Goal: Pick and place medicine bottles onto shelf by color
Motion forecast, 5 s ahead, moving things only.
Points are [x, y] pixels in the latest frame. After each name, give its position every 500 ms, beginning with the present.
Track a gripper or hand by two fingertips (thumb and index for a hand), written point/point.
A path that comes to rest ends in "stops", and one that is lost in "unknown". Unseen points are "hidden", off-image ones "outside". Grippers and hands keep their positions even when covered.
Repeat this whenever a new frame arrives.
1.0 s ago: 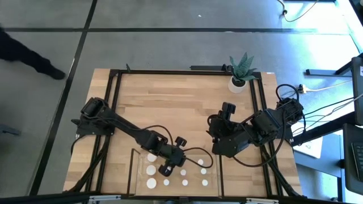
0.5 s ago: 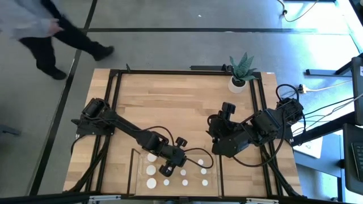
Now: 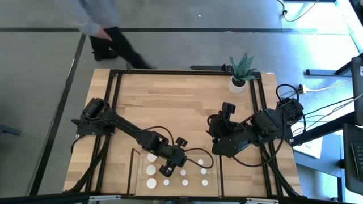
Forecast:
passer-by's hand: [108, 33]/[112, 40] [202, 1]/[205, 5] outside outside outside outside outside outside outside outside outside
robot's left gripper: [184, 159]/[181, 164] [185, 158]/[181, 165] [186, 158]/[183, 165] [181, 151]/[179, 155] [167, 138]/[167, 139] [144, 128]/[144, 128] [142, 137]/[142, 137] [143, 123]/[143, 123] [137, 113]/[137, 113] [135, 111]/[135, 111] [139, 113]/[139, 113]
robot's right gripper: [207, 131]/[209, 118] [207, 131]/[210, 118] [208, 137]/[210, 124] [211, 135]/[212, 130] [223, 132]/[223, 132] [232, 132]/[232, 132] [231, 140]/[231, 140] [239, 127]/[239, 126] [243, 121]/[243, 121] [241, 122]/[241, 122] [237, 125]/[237, 125]

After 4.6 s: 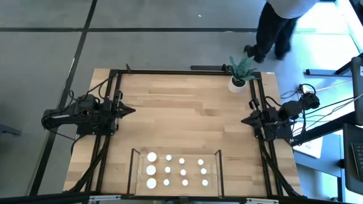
robot's left gripper: [136, 111]/[136, 111] [141, 114]/[141, 114] [144, 112]/[144, 113] [144, 108]/[144, 109] stops
robot's right gripper: [241, 121]/[241, 121] [235, 126]/[235, 126] [232, 132]/[232, 132] [233, 142]/[233, 142] stops

